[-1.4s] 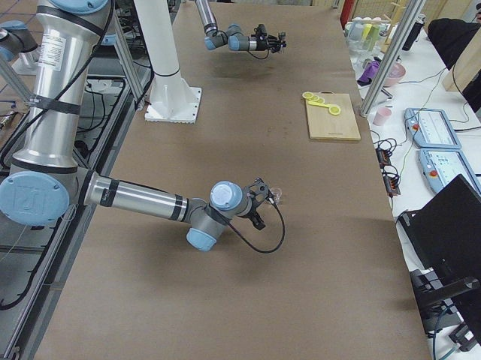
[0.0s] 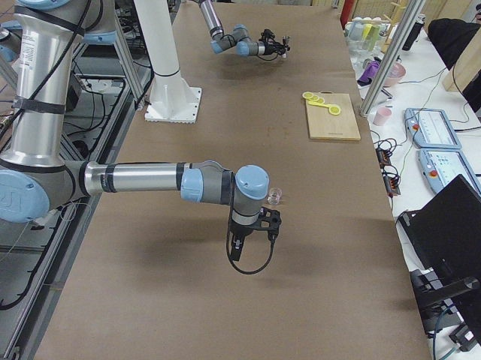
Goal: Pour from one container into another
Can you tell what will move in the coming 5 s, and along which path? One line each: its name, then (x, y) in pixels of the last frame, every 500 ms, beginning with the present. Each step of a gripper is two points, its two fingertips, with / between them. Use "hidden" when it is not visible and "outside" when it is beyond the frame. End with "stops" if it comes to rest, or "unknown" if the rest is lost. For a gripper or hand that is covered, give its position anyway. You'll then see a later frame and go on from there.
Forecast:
robot's left gripper: (289, 48)/(291, 49) (287, 50)/(289, 52) (286, 50)/(289, 52) (283, 47)/(289, 54) (284, 42)/(291, 49) (284, 34)/(291, 41) (286, 27)/(292, 35) (292, 15)/(296, 26) (290, 25)/(288, 37) (288, 32)/(282, 42) (298, 20)/(291, 27)
robot's right gripper: (238, 233)/(234, 257) (239, 229)/(233, 255) (241, 229)/(235, 254) (242, 227)/(237, 253) (244, 226)/(239, 251) (245, 225)/(240, 250) (245, 225)/(240, 250) stops

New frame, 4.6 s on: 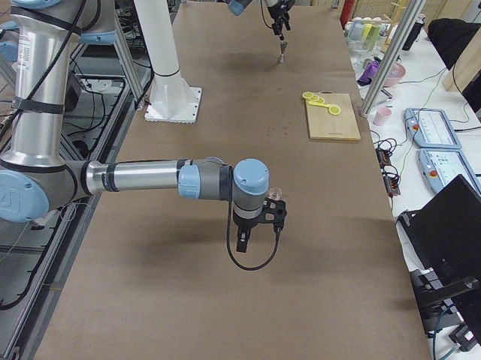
robot's left gripper: (290, 31)/(284, 40) (298, 15)/(292, 22) outside/(293, 3) outside/(288, 0) outside outside outside outside stops

